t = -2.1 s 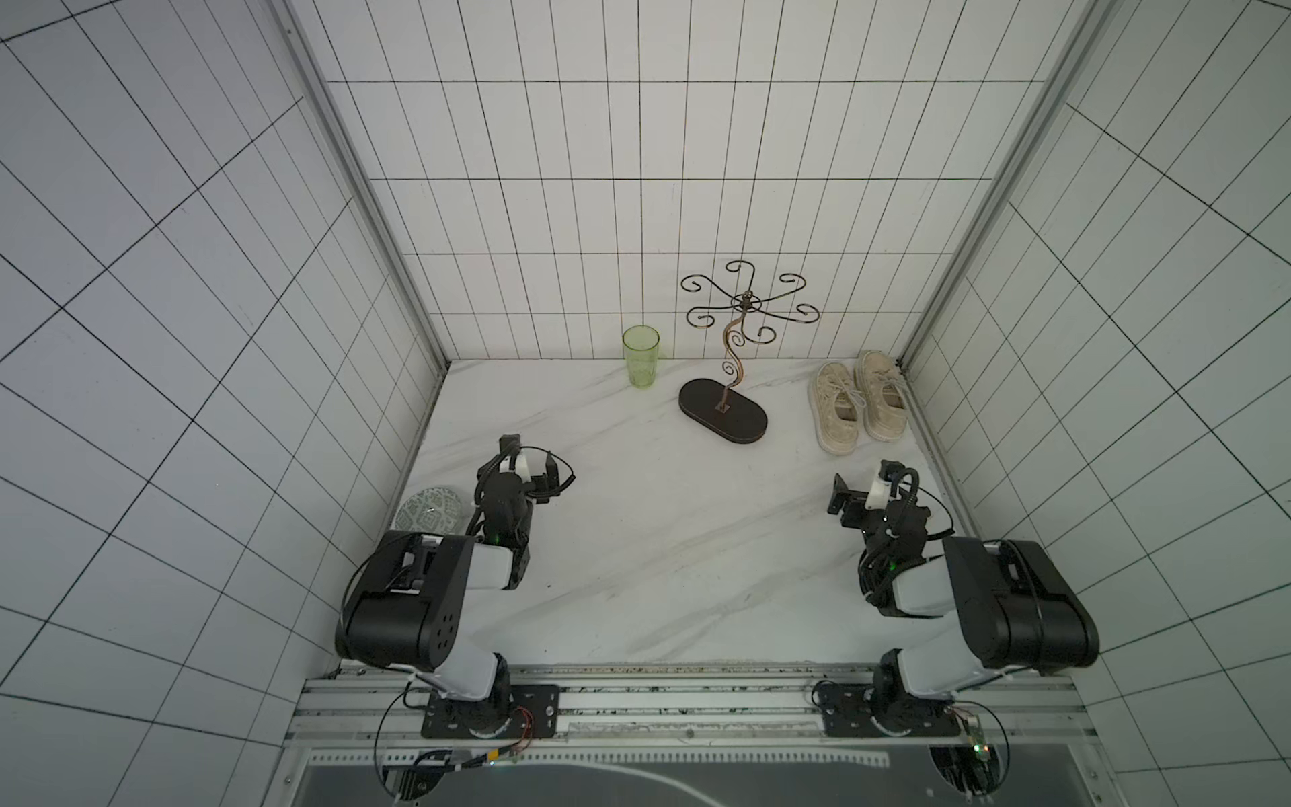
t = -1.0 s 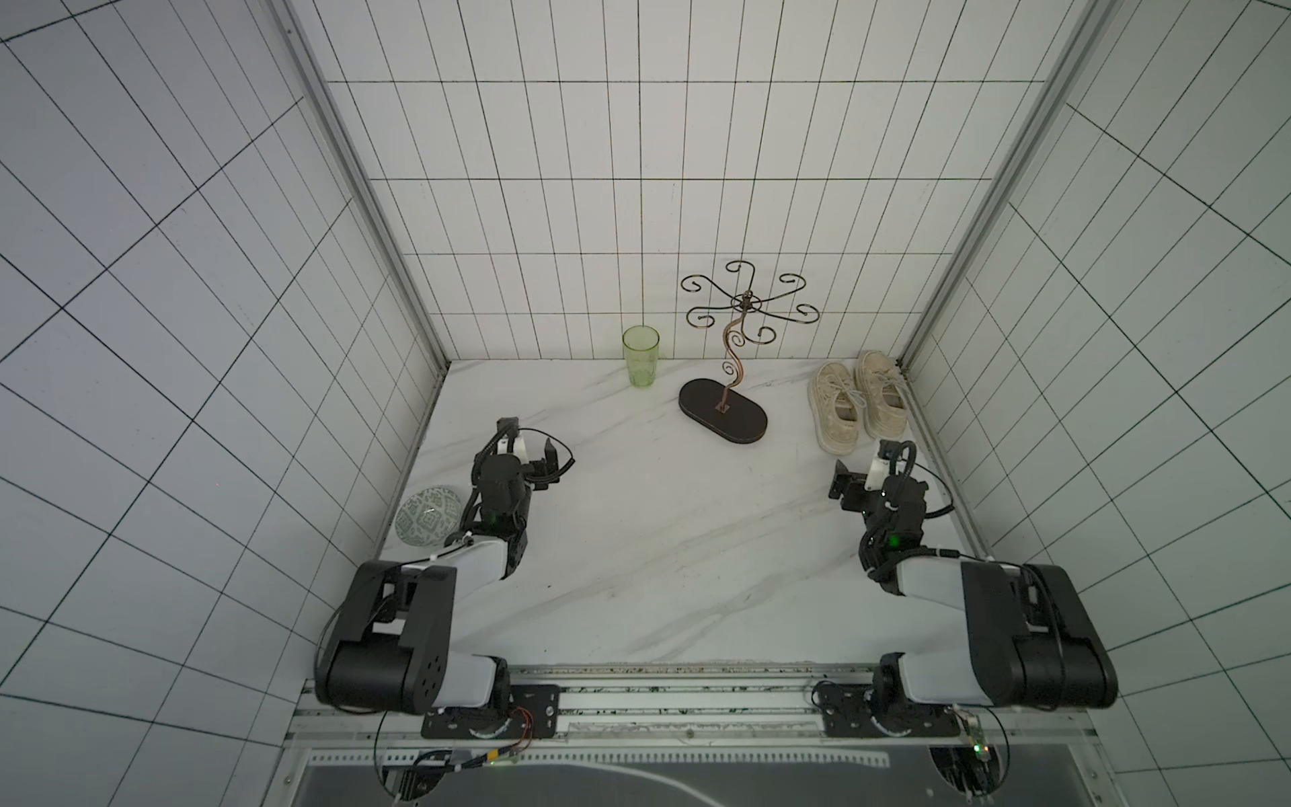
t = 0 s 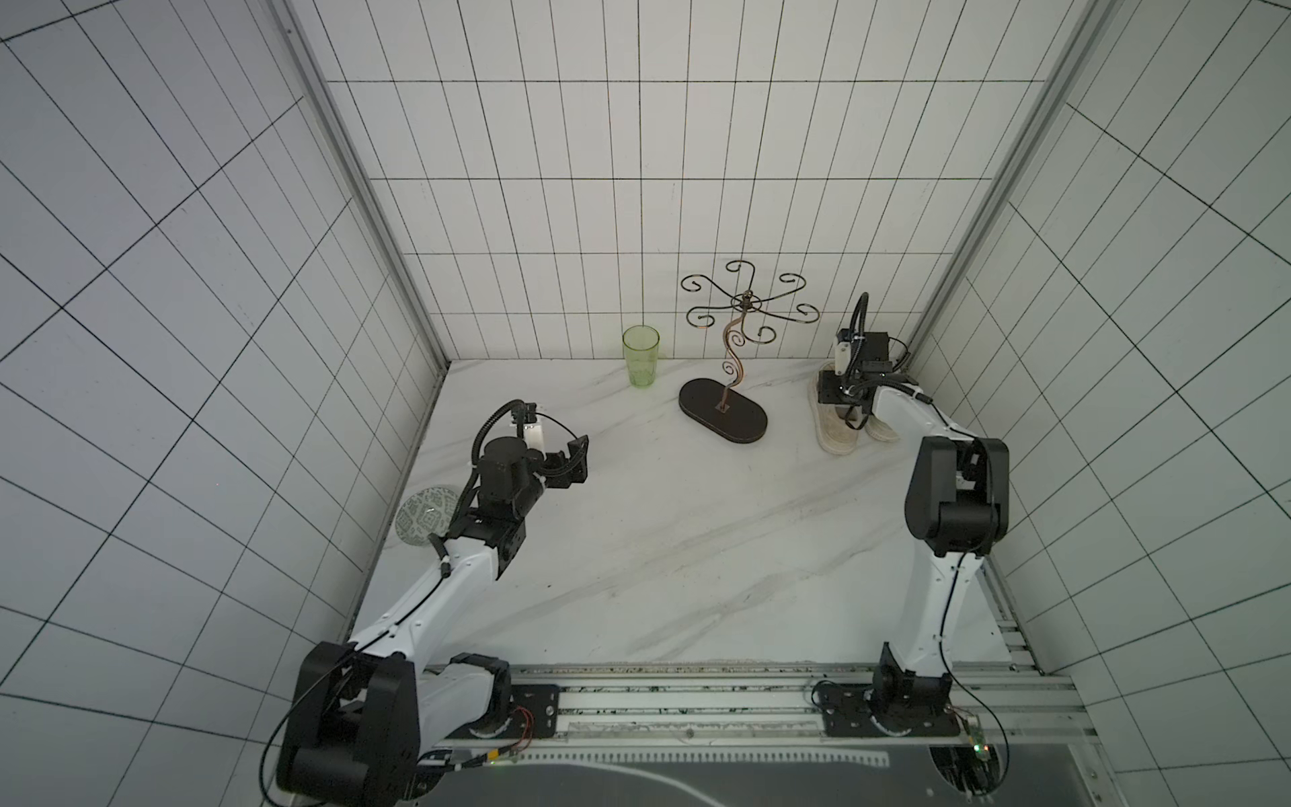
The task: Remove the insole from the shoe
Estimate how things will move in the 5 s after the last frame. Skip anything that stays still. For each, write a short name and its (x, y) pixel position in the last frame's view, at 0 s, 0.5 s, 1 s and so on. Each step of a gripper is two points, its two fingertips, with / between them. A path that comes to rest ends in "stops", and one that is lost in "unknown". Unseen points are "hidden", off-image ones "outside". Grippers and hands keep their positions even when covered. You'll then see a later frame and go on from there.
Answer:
beige lace-up shoe: (835, 408) (835, 408) (835, 408) (835, 414) (813, 448) (753, 494) (689, 508) (672, 523) stops
robot's left gripper: (539, 439)/(586, 439) (543, 443)/(588, 442) (542, 447)/(587, 446) (542, 448)/(587, 446) (536, 449)/(581, 443) (531, 447)/(577, 440) (535, 453)/(579, 445) (552, 467)/(595, 462) (566, 473)/(604, 471) (611, 493)/(635, 497) (638, 521)/(651, 525)
robot's right gripper: (821, 386)/(844, 387) (824, 397)/(842, 397) (824, 402)/(839, 401) (830, 411)/(832, 411) (823, 427)/(825, 427) (758, 494)/(760, 493) (696, 517)/(697, 515) (691, 540)/(692, 534) (688, 531)/(703, 489) (707, 502)/(733, 472) (698, 508)/(723, 481)

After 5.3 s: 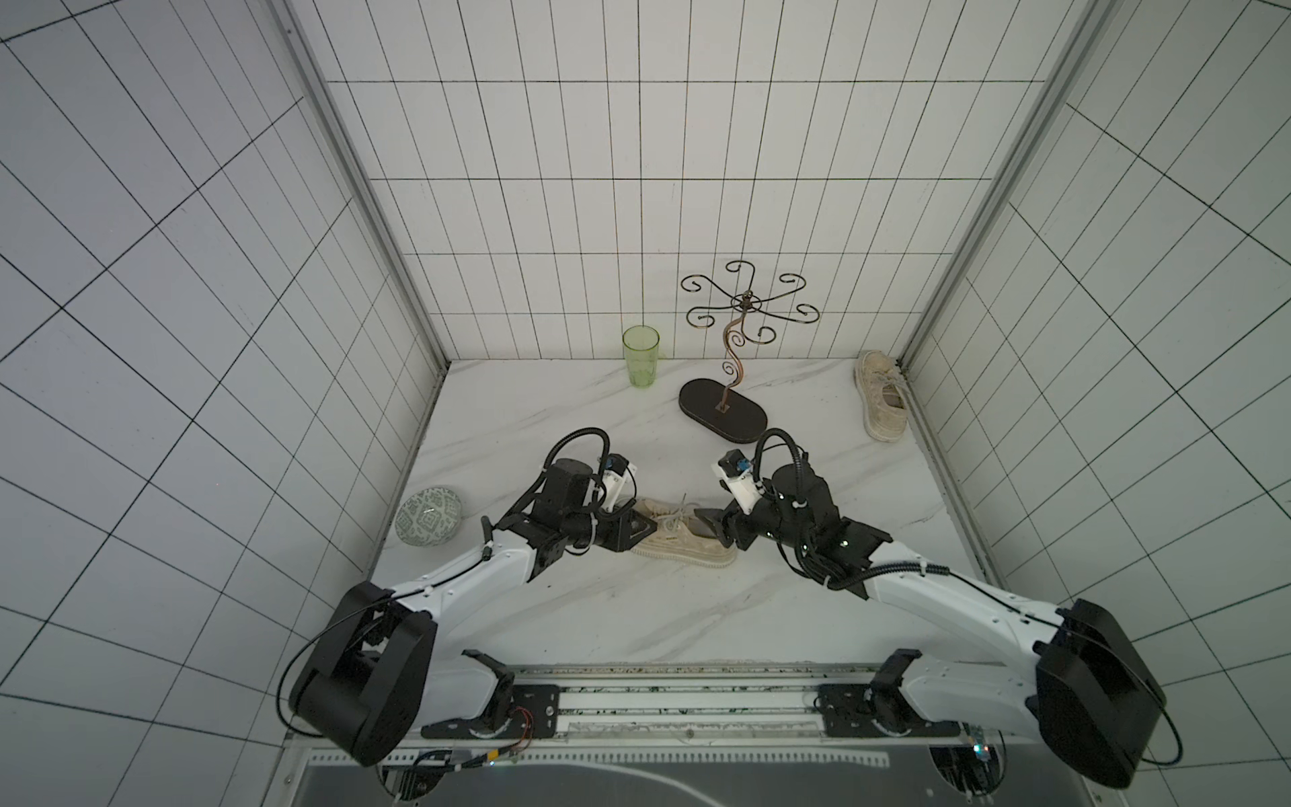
robot's left gripper: (647, 524)/(656, 527) (653, 521)/(657, 522) (657, 517)/(657, 517) (651, 518)/(652, 518) (608, 496)/(609, 496) (575, 475)/(576, 475) (561, 504)/(591, 500) (584, 500)/(612, 499) stops
robot's right gripper: (696, 510)/(721, 484) (695, 512)/(719, 486) (697, 525)/(721, 499) (701, 527)/(722, 503) (700, 529)/(721, 506) (700, 529)/(721, 507) (694, 523)/(714, 500) (693, 504)/(708, 489) (689, 506)/(707, 480) (688, 523)/(702, 494) (673, 524)/(687, 495)

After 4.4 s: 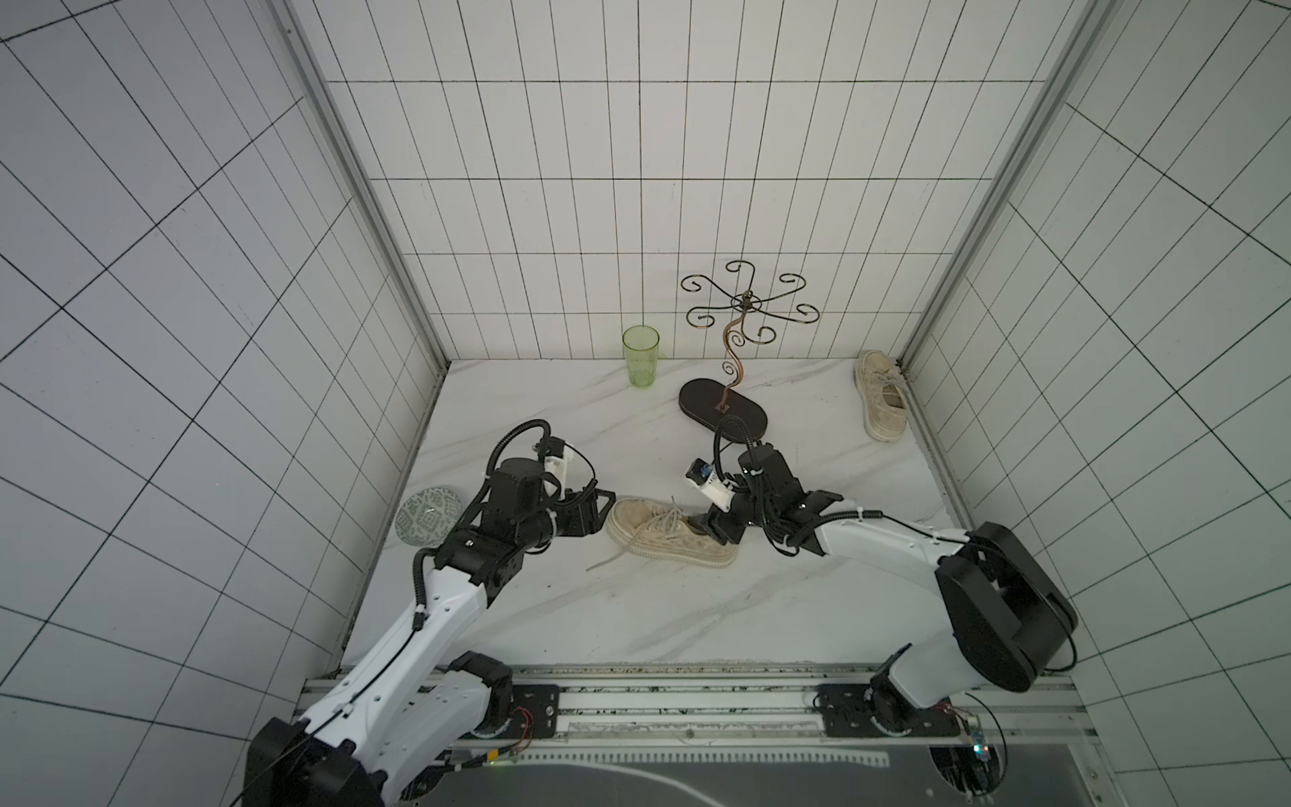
robot's right gripper: (689, 522)/(704, 494) (677, 528)/(690, 499) (661, 508)/(676, 480) (676, 495)/(691, 473) (664, 501)/(679, 494) (659, 494)/(669, 495) (656, 487)/(664, 489) (655, 505)/(660, 506) (650, 490)/(651, 491) (654, 456)/(673, 446) (681, 496)/(707, 473)

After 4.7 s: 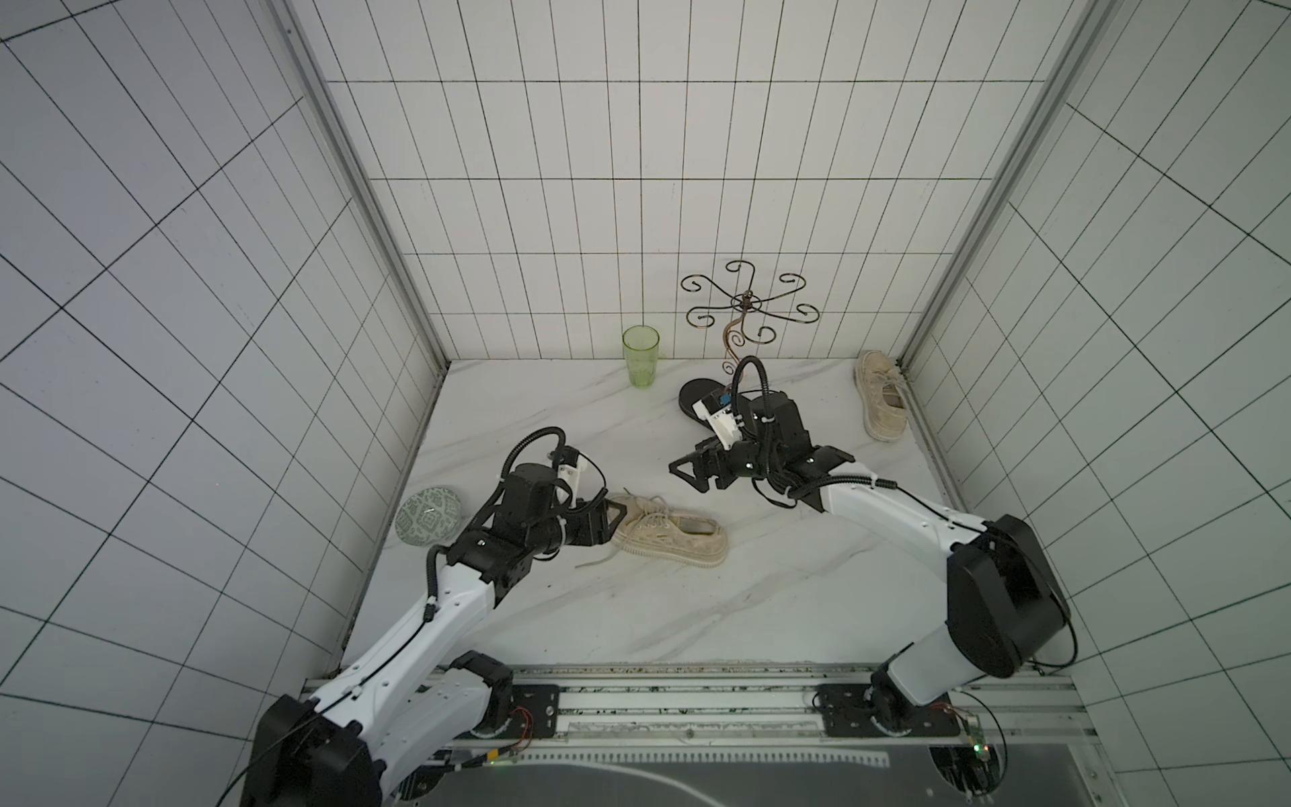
beige lace-up shoe: (666, 529) (666, 529) (666, 529) (658, 530) (656, 531) (648, 526) (637, 518) (637, 518) (635, 516) (634, 511) (627, 502)
robot's left gripper: (598, 510)/(625, 510) (601, 513)/(628, 513) (601, 514)/(629, 514) (602, 514)/(630, 514) (602, 514)/(630, 515) (614, 537)/(643, 539) (608, 540)/(638, 541) (613, 547)/(641, 546) (623, 540)/(645, 540) stops
robot's right gripper: (669, 466)/(694, 449) (678, 514)/(703, 488) (665, 518)/(688, 492) (654, 514)/(675, 490) (648, 518)/(668, 494) (640, 507)/(663, 485) (625, 497)/(650, 476) (622, 494)/(650, 474) (624, 490)/(654, 470) (619, 482)/(650, 464) (617, 462)/(648, 446)

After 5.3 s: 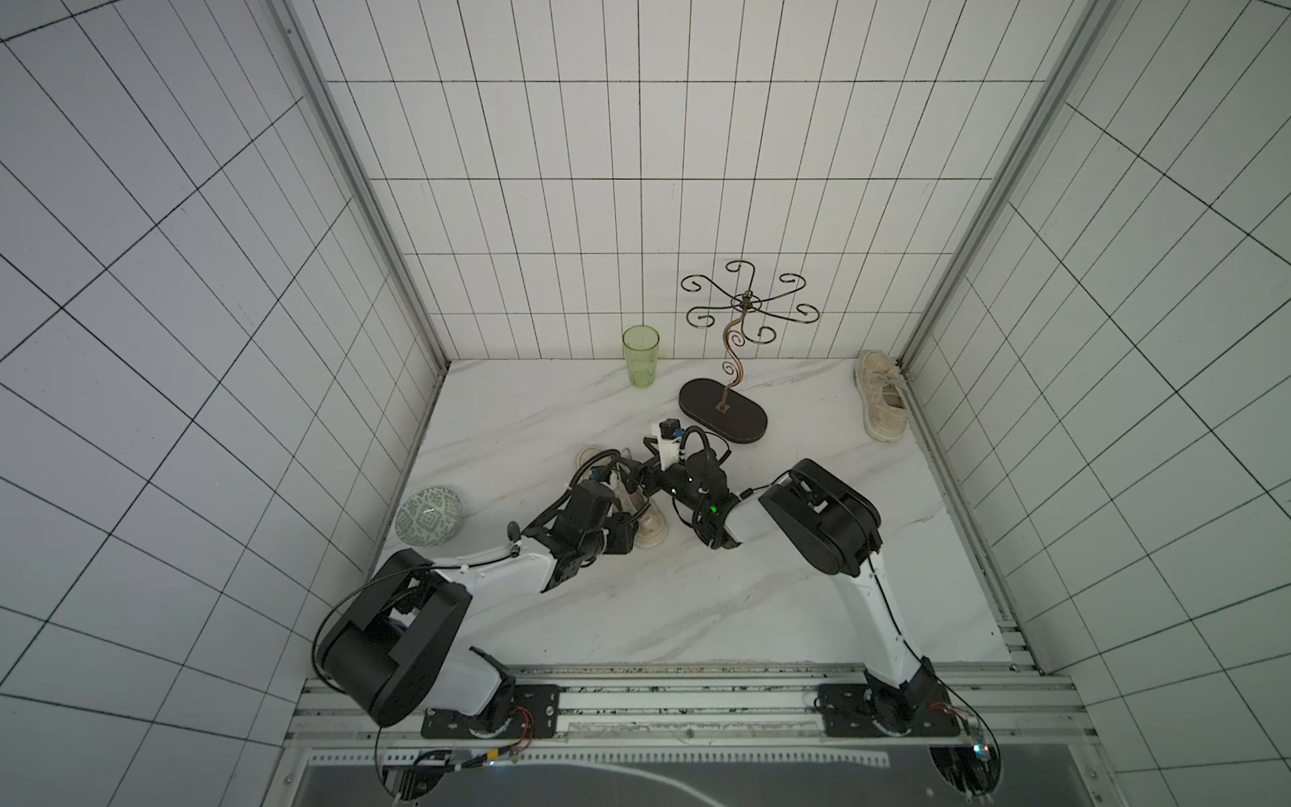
beige lace-up shoe: (623, 496) (625, 480) (637, 438) (637, 438) (637, 438) (637, 438) (637, 438) (637, 438) (639, 459) (639, 499) (638, 512)
robot's left gripper: (618, 530)/(637, 530) (618, 528)/(636, 528) (610, 529)/(632, 529) (593, 467)/(617, 465) (600, 469)/(625, 468) (604, 473)/(630, 472) (628, 438)/(653, 437) (638, 437)/(639, 437) (633, 453)/(633, 453) (632, 503)/(633, 503) (628, 513)/(628, 513)
robot's right gripper: (616, 452)/(647, 436) (623, 440)/(655, 425) (647, 408)/(674, 396) (659, 427)/(679, 417) (650, 424)/(668, 415) (646, 428)/(664, 418) (644, 420)/(663, 409) (657, 422)/(677, 412) (650, 432)/(672, 420) (639, 490)/(664, 471) (637, 512)/(661, 492)

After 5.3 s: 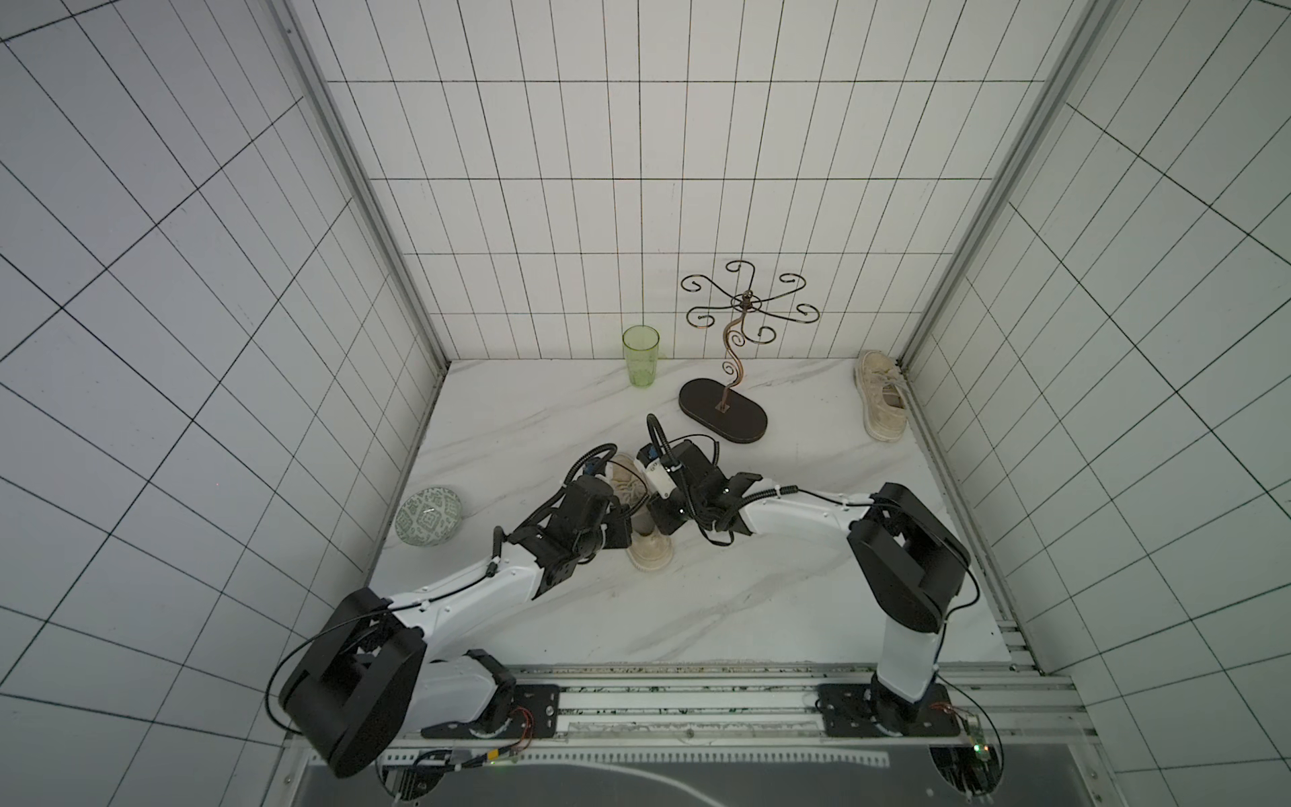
robot's left gripper: (626, 516)/(627, 516) (618, 526)/(619, 526) (621, 533)/(622, 533) (607, 507)/(643, 511) (628, 489)/(662, 498) (628, 490)/(652, 496) (608, 474)/(624, 477) (585, 506)/(611, 506) (575, 530)/(602, 528) stops

